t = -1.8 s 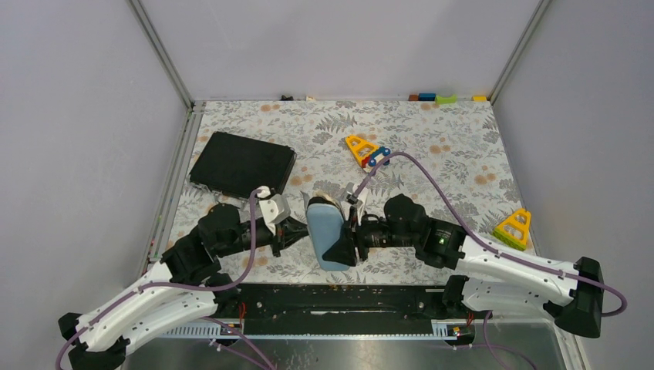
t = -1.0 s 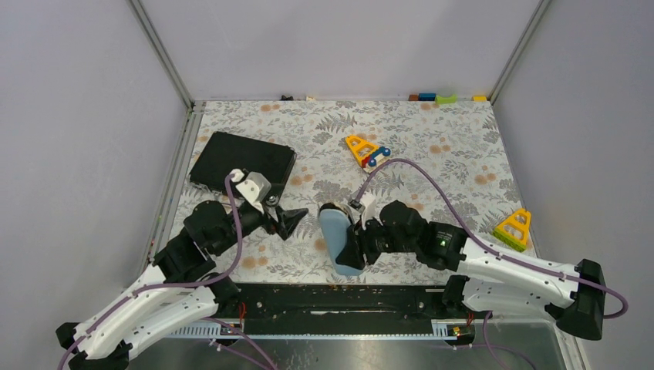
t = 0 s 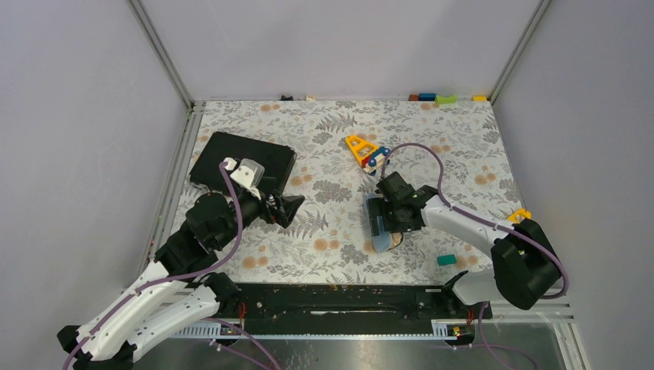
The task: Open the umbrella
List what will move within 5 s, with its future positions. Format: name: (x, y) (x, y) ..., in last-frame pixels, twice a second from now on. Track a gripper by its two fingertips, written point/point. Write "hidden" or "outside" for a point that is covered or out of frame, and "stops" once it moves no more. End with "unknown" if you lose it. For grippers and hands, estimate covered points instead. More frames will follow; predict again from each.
beige folding umbrella with black lining: (386, 221) (394, 218) (394, 218) (394, 218) (394, 218) (394, 218) (394, 218) (394, 218) (395, 215) (395, 210) (395, 205)
robot's right gripper: (375, 233)/(403, 230) (389, 228)/(419, 226) (383, 234)/(408, 232) (335, 245)/(361, 232) (338, 241)/(365, 225) (383, 218)/(414, 214) (407, 214)/(436, 219) (384, 222)/(408, 221) (385, 226)/(407, 224) (386, 226)/(406, 224) (398, 219)/(398, 218)

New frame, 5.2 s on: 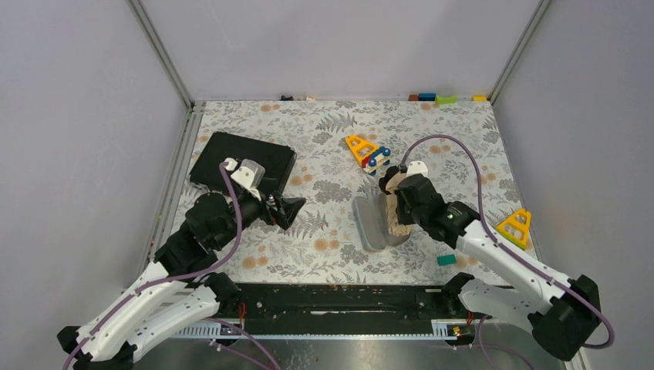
beige folding umbrella with black lining: (395, 202) (367, 217) (344, 233) (334, 233) (335, 225) (329, 218) (321, 209) (311, 205) (300, 205) (303, 208) (315, 212)
robot's left gripper: (278, 181)/(305, 198) (306, 195)/(325, 215) (322, 204)/(336, 224) (327, 217)/(340, 233) (334, 225)/(338, 231) (314, 215)/(317, 223) (314, 212)/(317, 220) (306, 203)/(308, 212) (299, 208)/(302, 218) (293, 205)/(295, 215) (304, 216)/(303, 227)
robot's right gripper: (400, 210)/(400, 210) (369, 227)/(370, 227) (355, 246)/(355, 245) (346, 235)/(346, 235) (344, 235)/(355, 211) (352, 232)/(377, 207) (325, 232)/(344, 209) (328, 213)/(338, 193) (330, 223)/(336, 202) (328, 233)/(337, 210) (310, 227)/(317, 198)

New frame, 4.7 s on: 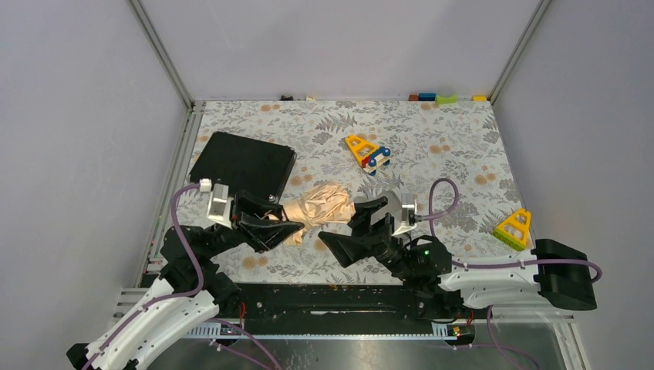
beige folding umbrella with black lining: (312, 210) (318, 214) (338, 200) (368, 208) (363, 215) (362, 214) (360, 183) (366, 160) (362, 162) (360, 158) (375, 126)
robot's left gripper: (302, 210)/(303, 220) (306, 216)/(306, 227) (305, 199)/(312, 231) (296, 202)/(306, 235) (324, 223)/(324, 253) (334, 242)/(334, 255) (333, 234)/(333, 234) (307, 217)/(323, 233) (303, 180)/(325, 205) (334, 190)/(346, 207) (324, 190)/(335, 204)
robot's right gripper: (320, 231)/(328, 204) (305, 225)/(311, 197) (332, 189)/(336, 183) (361, 198)/(364, 191) (356, 205)/(359, 199) (354, 205)/(357, 198) (355, 174)/(362, 169) (377, 132)/(386, 129) (364, 145)/(373, 143) (360, 144)/(368, 142) (384, 96)/(395, 94)

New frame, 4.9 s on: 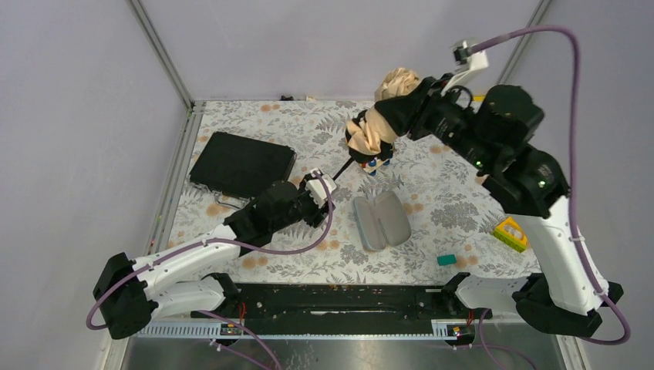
beige folding umbrella with black lining: (372, 127) (394, 118) (423, 131) (416, 149) (376, 160) (384, 151) (395, 163) (353, 187) (324, 187) (306, 176) (305, 172)
robot's left gripper: (324, 193)/(335, 207) (321, 177)/(333, 190) (321, 171)/(333, 184) (302, 175)/(325, 202) (322, 187)/(341, 215) (326, 188)/(332, 196) (320, 180)/(339, 205) (336, 196)/(346, 227) (333, 216)/(334, 219) (304, 187)/(306, 188) (303, 192)/(305, 193)
robot's right gripper: (378, 102)/(389, 99) (409, 88)/(421, 85) (420, 95)/(433, 92) (432, 124)/(444, 121) (381, 138)/(391, 135) (391, 124)/(401, 119) (403, 139)/(412, 132) (355, 174)/(358, 161) (347, 181)/(353, 150) (334, 170)/(352, 160) (300, 155)/(323, 150)

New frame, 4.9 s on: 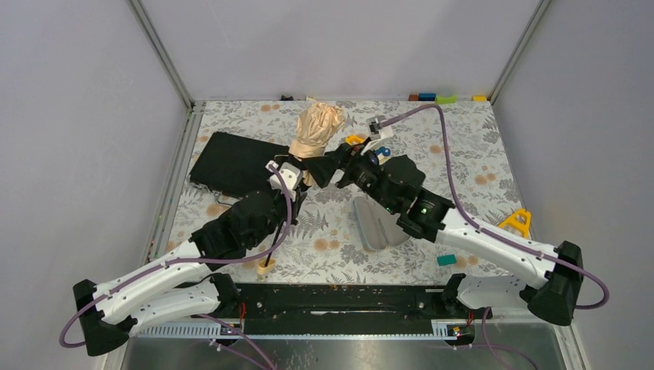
beige folding umbrella with black lining: (304, 171) (311, 174) (321, 176) (339, 173) (339, 178) (320, 175) (309, 174) (308, 173) (308, 173) (310, 174) (301, 160)
robot's left gripper: (303, 191)/(305, 192) (301, 189)/(303, 190) (295, 182)/(322, 206) (328, 197)/(341, 222) (337, 217)/(338, 219) (314, 195)/(315, 197) (307, 192)/(309, 193) (307, 192)/(309, 193) (304, 195)/(306, 196) (310, 197)/(311, 198) (296, 188)/(298, 189)
robot's right gripper: (304, 159)/(326, 153) (294, 139)/(320, 135) (319, 147)/(327, 145) (345, 145)/(348, 137) (342, 154)/(344, 145) (351, 152)/(368, 146) (328, 148)/(341, 144) (327, 144)/(335, 142) (337, 148)/(337, 148) (344, 152)/(346, 151) (348, 178)/(380, 170)

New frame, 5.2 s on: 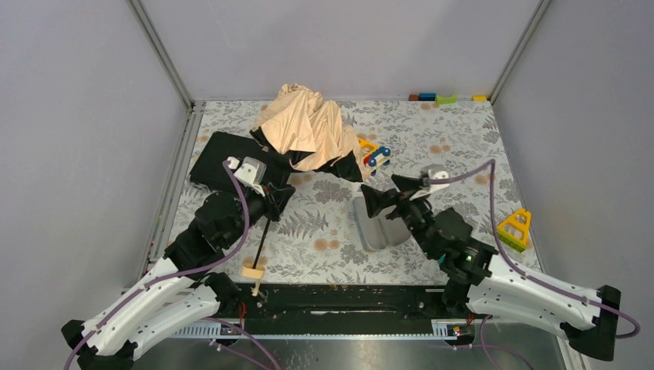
beige folding umbrella with black lining: (295, 156) (296, 158) (290, 155) (294, 147) (277, 142) (288, 148) (301, 147) (295, 144) (296, 145) (297, 147) (298, 150)
robot's left gripper: (291, 186)/(293, 187) (294, 188)/(296, 189) (291, 187)/(293, 188) (273, 177)/(276, 178) (270, 175)/(273, 176) (279, 179)/(282, 180) (279, 176)/(281, 177) (275, 177)/(278, 178) (277, 179)/(279, 180) (280, 181)/(283, 182) (284, 183)/(287, 184)
robot's right gripper: (362, 184)/(391, 175) (334, 150)/(360, 145) (317, 128)/(322, 128) (384, 127)/(396, 128) (384, 126)/(410, 128) (299, 120)/(325, 117) (335, 111)/(335, 111) (394, 116)/(416, 119) (344, 170)/(365, 151) (313, 183)/(331, 143) (304, 173)/(319, 140)

